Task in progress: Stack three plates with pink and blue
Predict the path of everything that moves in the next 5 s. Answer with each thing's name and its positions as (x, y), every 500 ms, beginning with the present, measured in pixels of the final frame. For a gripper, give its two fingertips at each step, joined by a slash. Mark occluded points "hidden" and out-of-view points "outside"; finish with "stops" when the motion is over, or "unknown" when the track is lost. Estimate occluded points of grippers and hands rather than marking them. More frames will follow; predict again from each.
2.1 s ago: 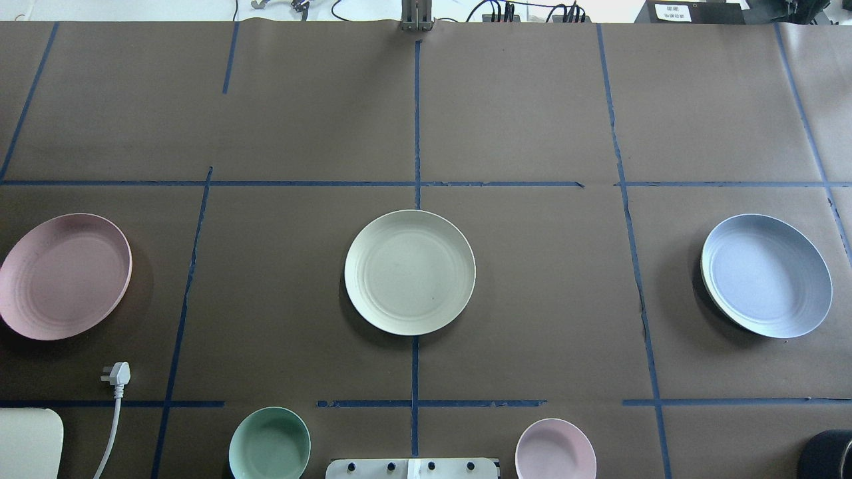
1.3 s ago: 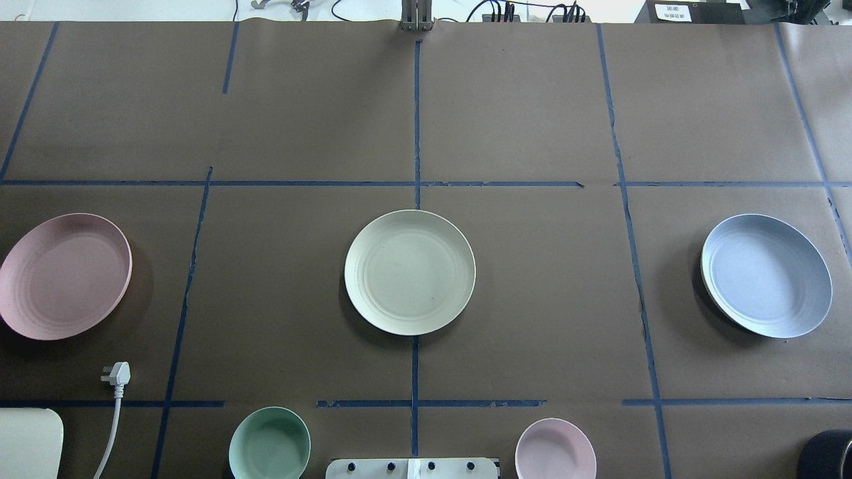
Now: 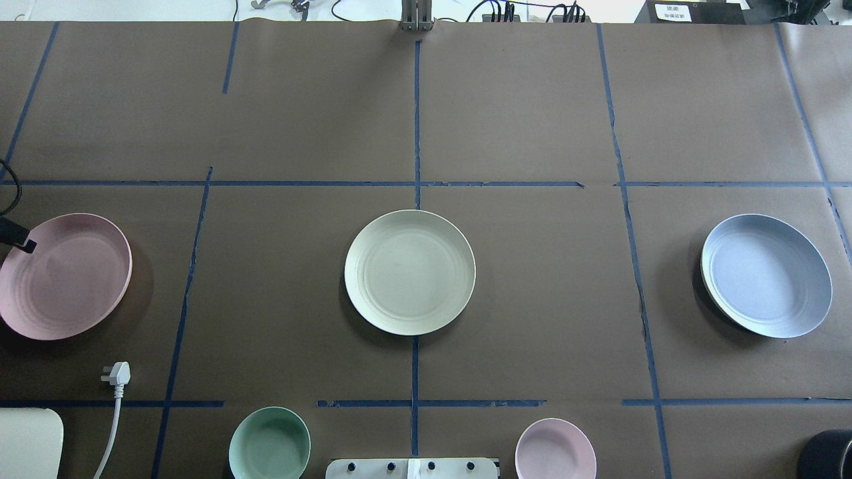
pink plate: (64, 275) (72, 277) (150, 256) (287, 260) (387, 275) (403, 279) (410, 270) stops
light blue plate: (767, 275) (767, 275) (767, 275) (767, 275) (767, 275) (767, 275) (767, 275) (766, 275) (762, 275) (733, 271) (625, 258)
robot's left gripper: outside/(23, 248) (16, 256)/(33, 258) (89, 240)/(91, 240) (264, 234)/(266, 234) (331, 264)/(334, 264) (323, 254)/(348, 258) (300, 220)/(339, 221) (288, 213)/(328, 210) stops
robot's right gripper: outside outside outside outside outside outside (837, 216)/outside (795, 250)/(834, 247) (794, 264)/(812, 263) (792, 258)/(798, 258) (710, 235)/(712, 235)

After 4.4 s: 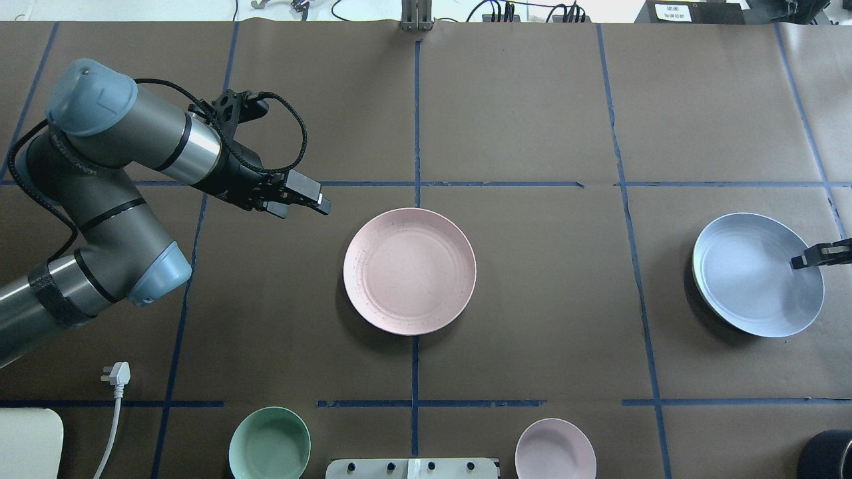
light blue plate: (759, 274) (651, 261) (543, 248) (447, 242) (409, 269) stops
robot's left gripper: (289, 213)/(329, 210) (291, 214)/(331, 210) (290, 213)/(330, 208) (289, 210)/(330, 206) (288, 207)/(328, 202) (236, 183)/(275, 176) (96, 153)/(133, 159) outside outside outside outside
robot's right gripper: (794, 261)/(801, 260) (739, 239)/(741, 239) (621, 220)/(622, 221) (511, 243)/(513, 244) (476, 258)/(490, 261) (579, 186)/(615, 202) (739, 164)/(778, 171) outside outside outside outside

